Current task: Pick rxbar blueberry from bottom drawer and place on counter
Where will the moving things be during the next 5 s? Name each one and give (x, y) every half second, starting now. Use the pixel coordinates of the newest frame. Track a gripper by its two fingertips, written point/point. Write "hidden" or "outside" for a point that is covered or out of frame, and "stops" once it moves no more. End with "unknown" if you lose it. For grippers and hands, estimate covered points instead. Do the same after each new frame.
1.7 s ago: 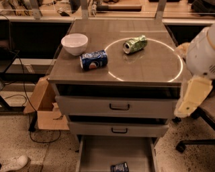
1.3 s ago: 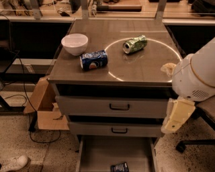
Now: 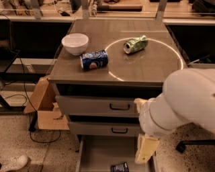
robot gripper: (135, 101)/(138, 162) (135, 103)/(137, 164) (131, 110)/(133, 169) (125, 117)/(127, 171) (123, 118)/(125, 170) (122, 119)/(125, 168) (121, 121)/(126, 168) (121, 125)/(127, 169) (120, 132)/(127, 171) (120, 133)/(127, 171) (118, 136)/(125, 171)

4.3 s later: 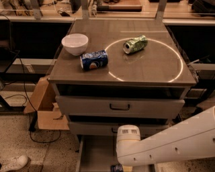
robot gripper: (121, 132)/(127, 171) (119, 135)/(125, 171) (117, 138)/(124, 171) (121, 142)/(128, 171) (123, 143)/(130, 171) (120, 146)/(126, 171) (116, 149)/(120, 171) (115, 150)/(119, 171) (113, 151)/(117, 171) (113, 152)/(117, 171) (115, 153)/(118, 171)

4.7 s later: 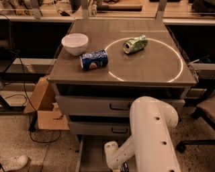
dark blue rxbar blueberry: (120, 169) (120, 169) (120, 169) (120, 169) (120, 169) (120, 169) (120, 169) (124, 169) (128, 167) (131, 165) (134, 163)
robot gripper: (113, 152)/(117, 171) (115, 154)/(119, 171) (117, 156)/(121, 171) (119, 159)/(123, 171) (120, 163)/(123, 171) (120, 164)/(123, 171) (120, 165)/(123, 171) (124, 164)/(127, 171) (129, 162)/(131, 171) (133, 161)/(135, 171) (137, 159)/(139, 169)

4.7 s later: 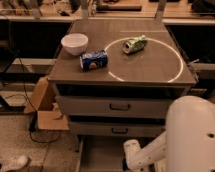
dark blue rxbar blueberry: (132, 164) (135, 162) (138, 159) (141, 156) (141, 150) (142, 145) (143, 137) (146, 128) (147, 125) (152, 115) (155, 110)
robot gripper: (134, 161)/(137, 171) (138, 158)/(140, 168) (141, 155)/(143, 165) (145, 152)/(146, 162) (146, 146)/(147, 158) (146, 142)/(147, 153) (148, 134)/(149, 145) (151, 124)/(151, 136) (152, 122)/(152, 133) (157, 112)/(157, 123) (160, 107)/(160, 119)

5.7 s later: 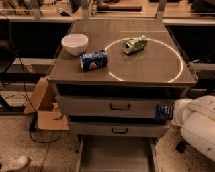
dark blue rxbar blueberry: (166, 113) (169, 106) (172, 100) (174, 91) (174, 77) (174, 64) (167, 56) (166, 57) (163, 63) (161, 68) (160, 70)
robot gripper: (174, 111)/(172, 122) (177, 103)/(175, 115) (180, 96)/(178, 108) (182, 86)/(180, 99) (182, 72)/(179, 86) (181, 58)/(178, 72) (173, 50)/(171, 65) (171, 51)/(169, 66) (168, 55)/(167, 71) (164, 60)/(165, 76) (163, 61)/(164, 77)

